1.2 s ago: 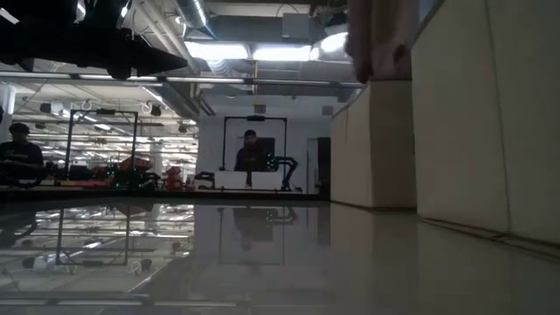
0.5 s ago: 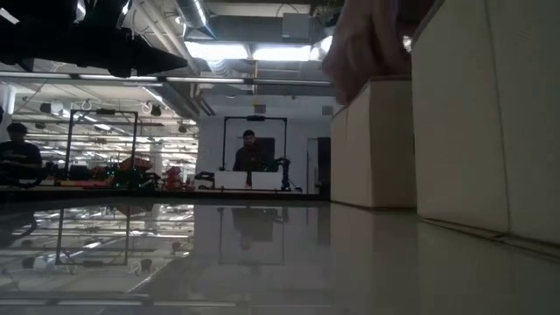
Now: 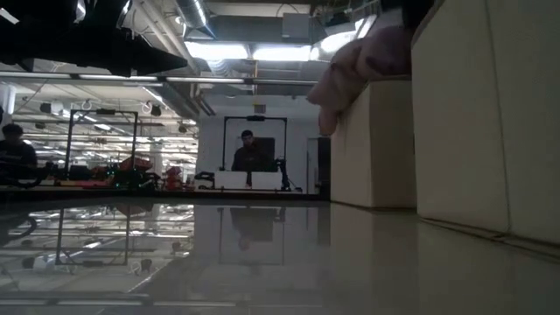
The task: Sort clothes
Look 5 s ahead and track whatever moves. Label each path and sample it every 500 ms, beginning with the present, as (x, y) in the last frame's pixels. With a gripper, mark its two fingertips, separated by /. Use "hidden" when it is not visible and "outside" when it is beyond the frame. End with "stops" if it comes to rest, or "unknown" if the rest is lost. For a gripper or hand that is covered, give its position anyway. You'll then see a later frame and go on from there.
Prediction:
pink garment: (373, 75) (372, 90) (373, 94) (372, 94) (371, 97) hidden hidden hidden hidden hidden hidden
robot's left gripper: (185, 62)/(185, 62) (185, 62)/(185, 62) (185, 62)/(185, 62) (185, 62)/(185, 62) (185, 62)/(185, 62) (185, 62)/(185, 62) (185, 62)/(185, 62) (185, 59)/(185, 59) (185, 51)/(185, 51) (185, 50)/(185, 50) (177, 56)/(177, 56)
robot's right gripper: (393, 39)/(392, 38) (416, 125)/(416, 124) (427, 114)/(427, 113) (385, 42)/(387, 45) (332, 58)/(332, 58) (369, 130)/(367, 127) (365, 123)/(362, 120) (352, 43)/(349, 43) (379, 12)/(377, 12) (422, 12)/(420, 13) (427, 29)/(424, 29)

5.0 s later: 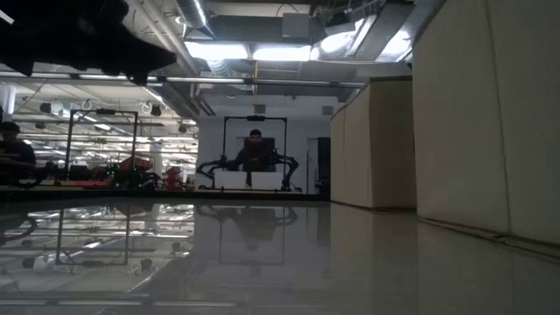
robot's left gripper: (177, 56)/(177, 56) (155, 52)/(155, 52) (152, 90)/(152, 90) stops
robot's right gripper: (427, 29)/(424, 29) (427, 31)/(424, 31) (427, 41)/(425, 41) stops

